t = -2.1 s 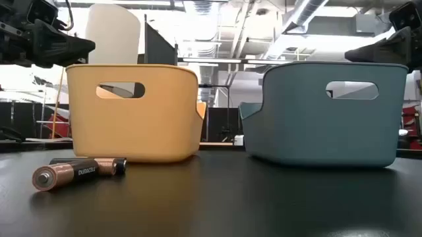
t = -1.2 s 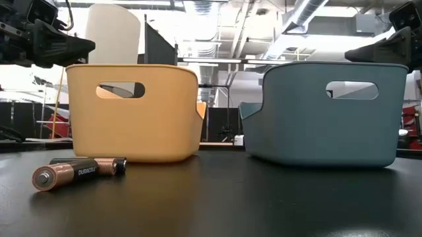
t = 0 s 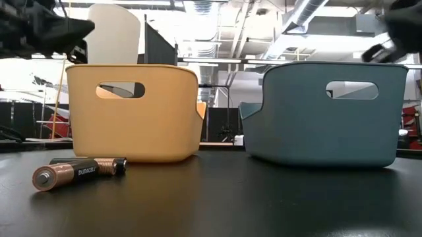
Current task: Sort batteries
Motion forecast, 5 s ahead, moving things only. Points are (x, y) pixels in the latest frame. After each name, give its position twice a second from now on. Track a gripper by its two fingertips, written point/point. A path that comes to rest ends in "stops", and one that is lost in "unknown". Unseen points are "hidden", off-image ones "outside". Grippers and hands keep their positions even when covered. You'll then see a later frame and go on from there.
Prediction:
left gripper: (94, 24)/(92, 28) (97, 24)/(95, 27) (104, 34)/(103, 38) (97, 37)/(105, 47) (86, 28)/(103, 45) (84, 29)/(102, 46) (84, 29)/(102, 46) (84, 29)/(102, 46) (84, 24)/(102, 42) (82, 13)/(100, 30) (80, 1)/(99, 19)
right gripper: (364, 57)/(376, 61) (382, 70)/(400, 78) outside outside outside outside outside outside outside outside (295, 74)/(304, 74)

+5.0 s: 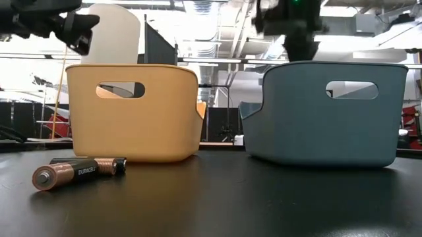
left gripper: (80, 1)/(99, 19) (91, 1)/(108, 12) (101, 0)/(117, 5) (109, 0)/(125, 0) stops
right gripper: (295, 74)/(304, 74) (301, 83)/(309, 83) (306, 92)/(315, 92) (316, 87)/(325, 87) (342, 40)/(348, 40) outside outside outside outside outside outside

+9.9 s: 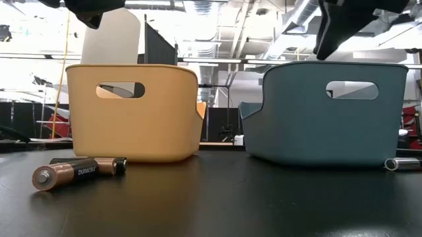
left gripper: (109, 0)/(125, 3) (108, 0)/(124, 4) (107, 0)/(124, 5) (107, 0)/(124, 5) (107, 0)/(124, 5) (106, 0)/(123, 8) (106, 0)/(123, 9) (106, 0)/(123, 9) (106, 0)/(123, 9) (106, 0)/(123, 9) (98, 0)/(116, 7)
right gripper: (320, 59)/(315, 53) outside outside outside (389, 165)/(400, 158) (385, 170)/(384, 162) (376, 171)/(372, 163) (377, 170)/(374, 165) (402, 169)/(398, 163) (404, 86)/(399, 78) (342, 40)/(338, 33)

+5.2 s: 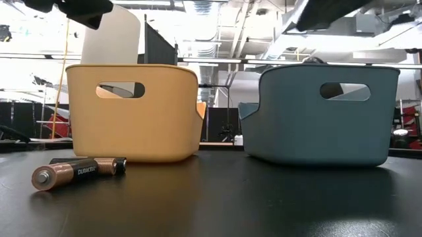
black and copper Duracell battery: (65, 175) (65, 175) (65, 175) (65, 175) (65, 175) (65, 174) (59, 174) (66, 171) (86, 166) (149, 97) (193, 24)
left gripper: (92, 0)/(112, 7) (74, 0)/(100, 13) (22, 17)/(65, 28) (0, 87)/(59, 88) (26, 151)/(90, 139) (39, 177)/(98, 166) (38, 180)/(85, 175) (51, 176)/(89, 173) (70, 174)/(104, 169) (136, 107)/(149, 107) (189, 33)/(184, 40)
right gripper: (301, 30)/(297, 26) (310, 29)/(289, 32) outside outside outside outside outside outside outside outside outside

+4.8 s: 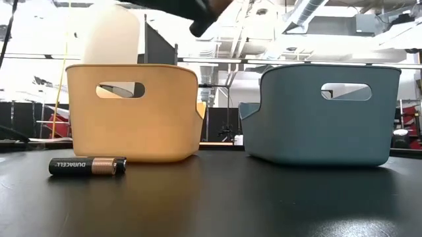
black and copper Duracell battery: (215, 7) (161, 51) hidden hidden hidden hidden hidden hidden hidden hidden hidden
black and copper Duracell battery: (82, 167) (82, 167) (82, 167) (82, 167) (82, 167) (82, 167) (82, 167) (78, 168) (75, 169) stops
black and copper Duracell battery: (97, 165) (97, 165) (97, 165) (97, 165) (97, 165) (97, 165) (97, 165) (100, 164) (105, 163) (111, 161) (117, 160)
left gripper: (210, 20)/(198, 33) (159, 54)/(163, 51) (103, 75)/(128, 73) (47, 96)/(93, 96) (24, 127)/(76, 124) (36, 146)/(79, 140) (39, 155)/(80, 147) (39, 169)/(80, 157) (41, 174)/(75, 161) (46, 171)/(67, 161) (50, 169)/(59, 162)

